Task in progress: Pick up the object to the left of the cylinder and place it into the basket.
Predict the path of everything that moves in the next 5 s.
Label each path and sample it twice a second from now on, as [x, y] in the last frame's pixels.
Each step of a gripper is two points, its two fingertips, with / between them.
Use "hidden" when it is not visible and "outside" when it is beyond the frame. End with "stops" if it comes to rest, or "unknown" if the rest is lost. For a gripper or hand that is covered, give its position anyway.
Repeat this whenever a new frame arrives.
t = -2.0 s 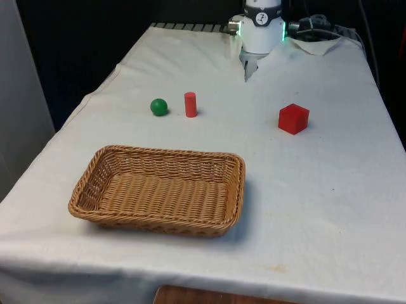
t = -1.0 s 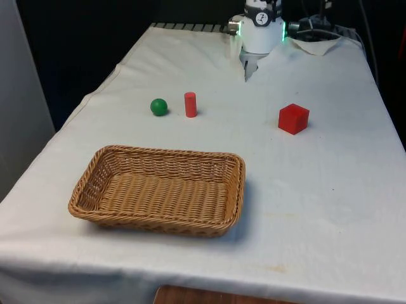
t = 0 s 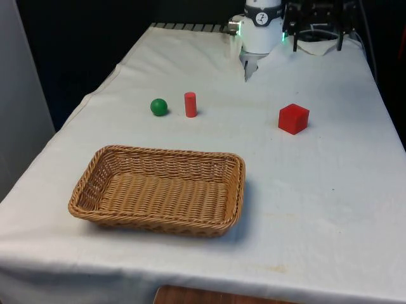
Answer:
red cube: [294, 119] [294, 119] [294, 119] [294, 119] [294, 119] [290, 117] [287, 113] [293, 115] stops
black two-finger gripper: [294, 51]/[339, 50] [293, 64]/[337, 65] [292, 78]/[336, 80] [291, 92]/[334, 96] [287, 101]/[328, 108] [279, 106]/[317, 117] [274, 108]/[311, 119] [277, 107]/[316, 118] [276, 104]/[315, 114] [275, 105]/[313, 115] [275, 112]/[312, 122]

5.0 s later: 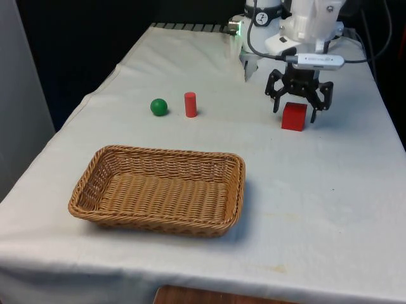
red cube: [294, 117] [293, 116] [296, 109] [299, 102] [297, 103] [291, 104] [282, 104] [273, 104] [261, 105] [247, 108] [233, 110]
black two-finger gripper: [275, 112]/[312, 122] [281, 117]/[304, 123] [284, 110]/[308, 117] [286, 104]/[311, 111] [283, 104]/[309, 112] [277, 105]/[303, 113] [268, 104]/[294, 114] [259, 104]/[286, 114] [248, 104]/[274, 116] [234, 106]/[260, 119] [221, 107]/[245, 122]

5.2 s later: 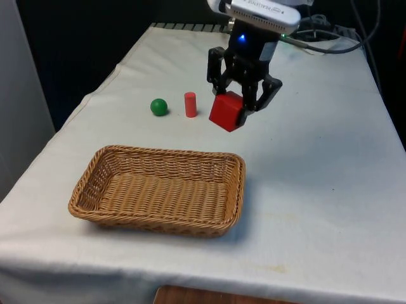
red cube: [228, 111] [216, 115] [203, 119] [191, 127] [180, 141] [168, 155] [160, 166] [154, 175] [148, 184] stops
black two-finger gripper: [216, 108]/[240, 123] [204, 111]/[227, 127] [192, 114]/[214, 132] [181, 121]/[201, 139] [170, 134]/[190, 152] [159, 146]/[178, 165] [152, 152]/[173, 173] [149, 154]/[173, 178] [147, 155]/[173, 183] [155, 149]/[182, 176] [158, 131]/[186, 157]

